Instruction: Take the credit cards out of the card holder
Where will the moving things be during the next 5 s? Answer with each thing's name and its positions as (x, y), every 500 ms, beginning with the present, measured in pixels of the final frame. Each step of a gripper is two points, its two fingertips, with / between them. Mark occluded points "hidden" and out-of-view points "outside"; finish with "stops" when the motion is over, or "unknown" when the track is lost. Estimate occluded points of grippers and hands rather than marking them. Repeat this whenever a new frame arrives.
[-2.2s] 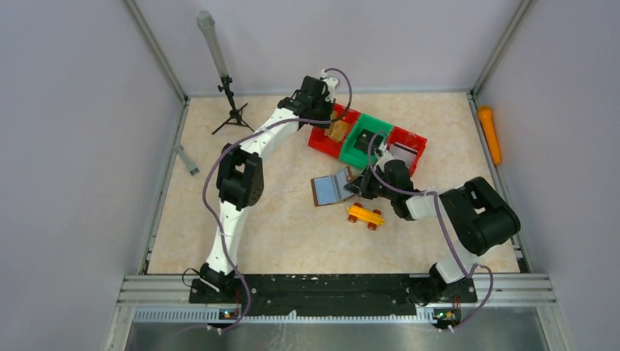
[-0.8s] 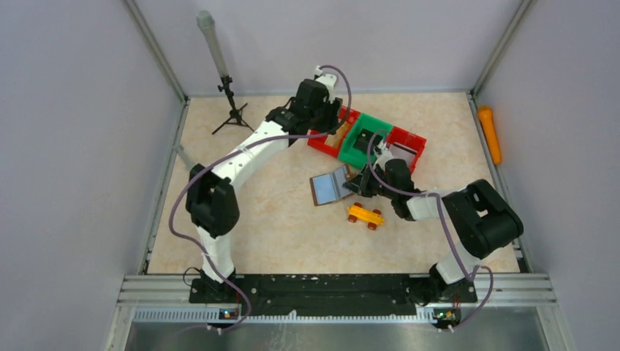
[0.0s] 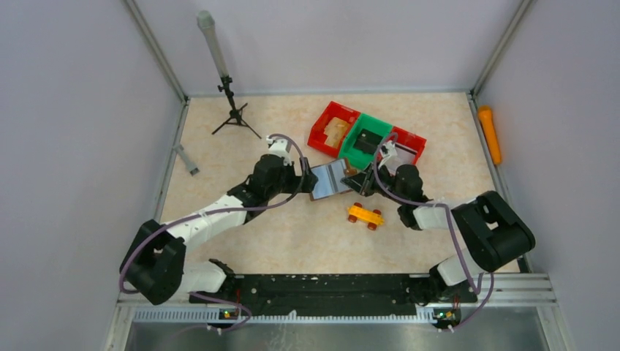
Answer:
robot's left gripper: (293, 177)/(317, 178) (311, 182)/(331, 185) (326, 182)/(326, 182) stops

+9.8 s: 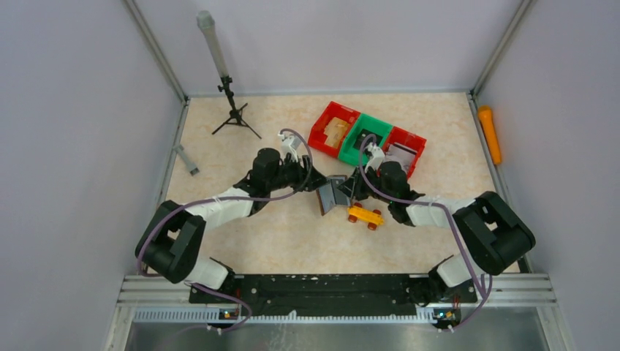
brown card holder with blue sleeves: (333, 194) (331, 192) (333, 189) (335, 187) (335, 186) (331, 185) (333, 184) (335, 182) stops
silver credit card: (327, 197) (324, 196) (325, 190) (327, 188) (327, 188) (324, 187) (325, 186) (326, 185) stops
robot's right gripper: (337, 186)/(339, 186) (339, 184)/(340, 184) (344, 182)/(345, 183) (344, 180)/(345, 180) (349, 181)/(358, 183) (336, 182)/(344, 180) (333, 182)/(339, 180) stops

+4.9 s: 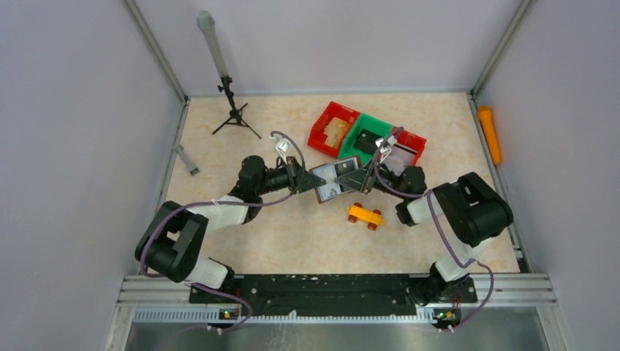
brown card holder with blue sleeves: (337, 179) (338, 180) (338, 182) (337, 182) (334, 181) (335, 181) (336, 182) (336, 182) (333, 181) (329, 181) (321, 179)
silver credit card: (328, 182) (329, 183) (330, 183) (331, 182) (332, 181) (331, 181) (331, 182) (332, 182) (338, 178) (344, 174) (366, 166)
robot's left gripper: (325, 181)/(325, 181) (325, 180)/(325, 181) (325, 179)/(325, 179) (322, 179)/(322, 179) (323, 178)/(323, 178) (324, 179)/(324, 179) (325, 180)/(325, 180) (324, 179)/(324, 179) (319, 177)/(319, 177) (316, 178)/(316, 178) (309, 178)/(309, 178)
robot's right gripper: (336, 178)/(336, 177) (336, 178)/(336, 178) (338, 179)/(338, 179) (343, 178)/(343, 178) (343, 177)/(343, 177) (338, 181)/(339, 181) (336, 182)/(336, 182) (338, 181)/(338, 181) (346, 177)/(346, 177) (350, 172)/(350, 172) (372, 161)/(372, 161)

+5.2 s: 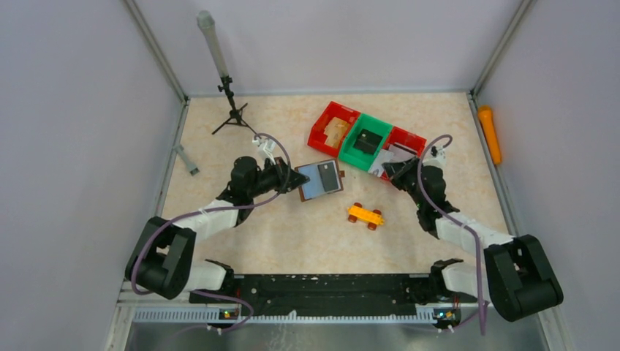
silver credit card: (382, 163) (393, 160) (391, 160) (393, 162) stops
robot's right gripper: (385, 164)/(385, 164) (407, 158)/(407, 158) (407, 148)/(407, 148) (407, 147)/(407, 147) (405, 144)/(404, 153) (397, 135)/(404, 145) (392, 129)/(392, 129) (413, 142)/(413, 142) (410, 152)/(410, 152) (410, 148)/(410, 148) (409, 154)/(409, 154)

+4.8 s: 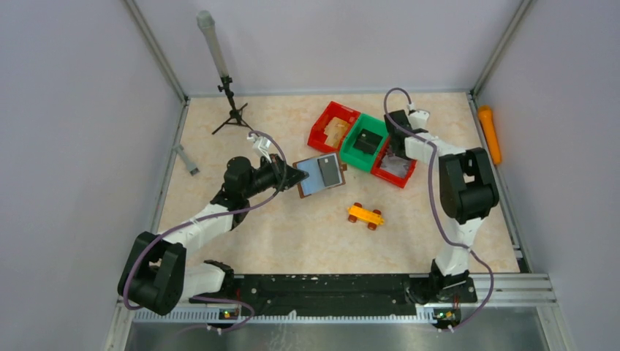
robot's left gripper: (307, 173)/(308, 173) (307, 173)/(308, 173) (307, 173)/(308, 173) (307, 173)/(308, 173) (312, 174)/(312, 174) (312, 176)/(313, 176) (313, 175)/(313, 175) (313, 175)/(314, 175) (306, 173)/(312, 174) (311, 178)/(316, 179) (327, 184)/(329, 184)
robot's right gripper: (409, 155)/(409, 155) (412, 153)/(412, 153) (409, 160)/(409, 160) (386, 152)/(391, 153) (343, 170)/(357, 163) (351, 172)/(365, 163) (347, 177)/(359, 166) (341, 176)/(346, 170) (342, 174)/(343, 174) (346, 175)/(347, 175) (342, 174)/(342, 173)

